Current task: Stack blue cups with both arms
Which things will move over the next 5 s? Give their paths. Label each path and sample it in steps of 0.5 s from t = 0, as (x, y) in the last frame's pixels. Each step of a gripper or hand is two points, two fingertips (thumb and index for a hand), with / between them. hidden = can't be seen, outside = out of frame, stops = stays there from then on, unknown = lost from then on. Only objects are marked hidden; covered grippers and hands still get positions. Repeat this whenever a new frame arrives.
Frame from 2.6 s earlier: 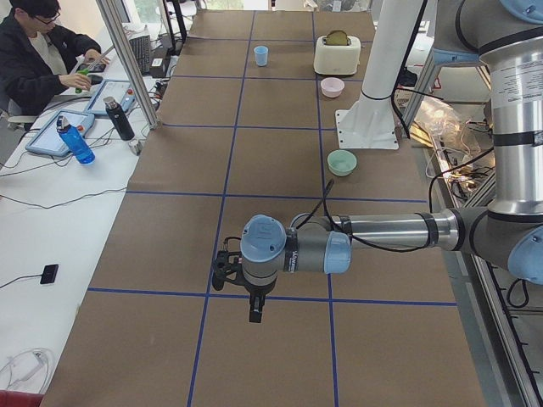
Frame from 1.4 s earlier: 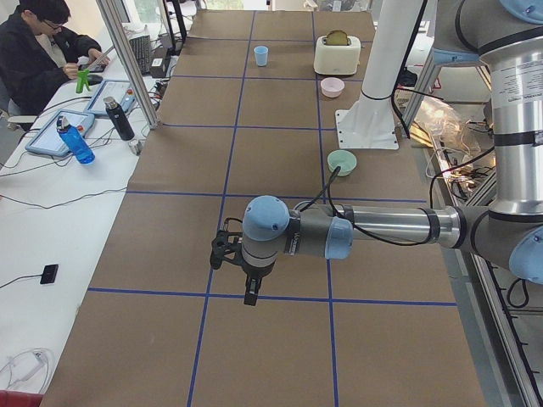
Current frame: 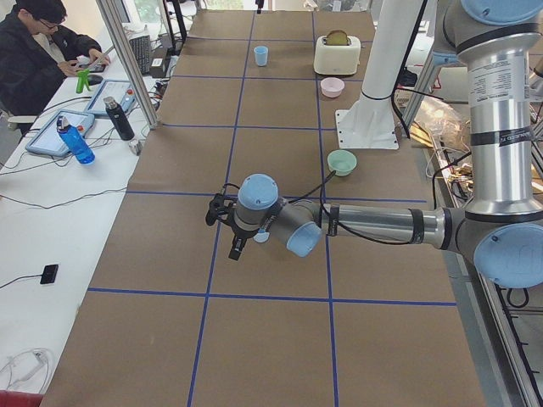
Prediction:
light blue cup: (261, 230) (261, 230) (261, 230) (261, 230) (256, 200) (254, 166) (255, 129) (260, 121) (264, 117) stops
hand on the right: (92, 58)/(106, 63) (87, 57)/(95, 60) stops
robot's left gripper: (234, 253)/(244, 227) (246, 250)/(254, 227) (253, 245)/(261, 227) (257, 235)/(258, 232) (256, 210)/(256, 210) (242, 165)/(243, 165) (251, 131)/(251, 131) (259, 117)/(259, 117) (263, 120)/(263, 119) (263, 121)/(263, 121) (255, 120)/(259, 109)

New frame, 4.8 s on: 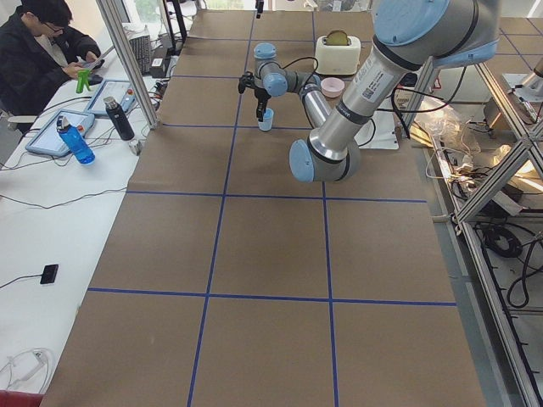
light blue cup: hidden hidden (261, 56) (261, 56) (261, 56) (261, 56) (257, 57) (247, 60) (238, 63) (250, 85) (258, 101)
robot's left gripper: (261, 122)/(263, 114) (239, 130)/(246, 116) (200, 191)/(215, 173) (206, 280)/(221, 252) (220, 304)/(234, 274) (221, 305)/(235, 275) (221, 306)/(236, 276) (228, 312)/(241, 282) (228, 311)/(242, 281) (235, 302)/(245, 272) (239, 302)/(249, 271)
robot's right gripper: (255, 15)/(255, 7) (255, 16)/(254, 8) (253, 21)/(252, 14) (256, 33)/(254, 26) (256, 42)/(255, 35) (257, 48)/(256, 43) (255, 47)/(255, 47) (245, 44)/(245, 44) (230, 48)/(230, 48) (238, 69)/(238, 69) (251, 88)/(252, 87)

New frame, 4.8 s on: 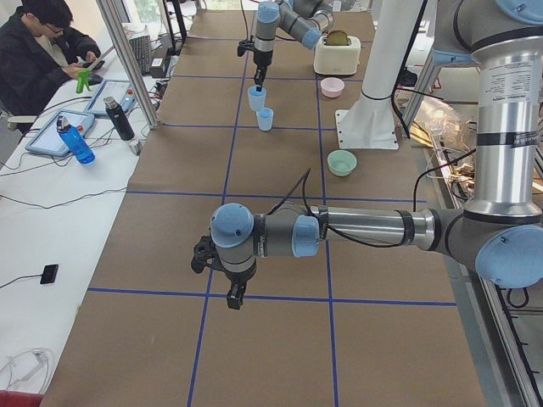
light blue cup: (257, 98) (259, 105) (261, 111) (264, 114) stops
robot's left gripper: (239, 302)/(248, 271) (239, 302)/(249, 271) (239, 302)/(249, 271) (239, 302)/(249, 271) (240, 303)/(249, 272) (242, 305)/(251, 274) (242, 304)/(251, 273) (243, 306)/(252, 275) (247, 308)/(256, 277) stops
robot's right gripper: (248, 83)/(248, 83) (255, 91)/(255, 91) (261, 97)/(261, 97) (255, 98)/(258, 92) (228, 66)/(233, 57) (224, 23)/(224, 15) (248, 9)/(247, 2) (264, 6)/outside stops

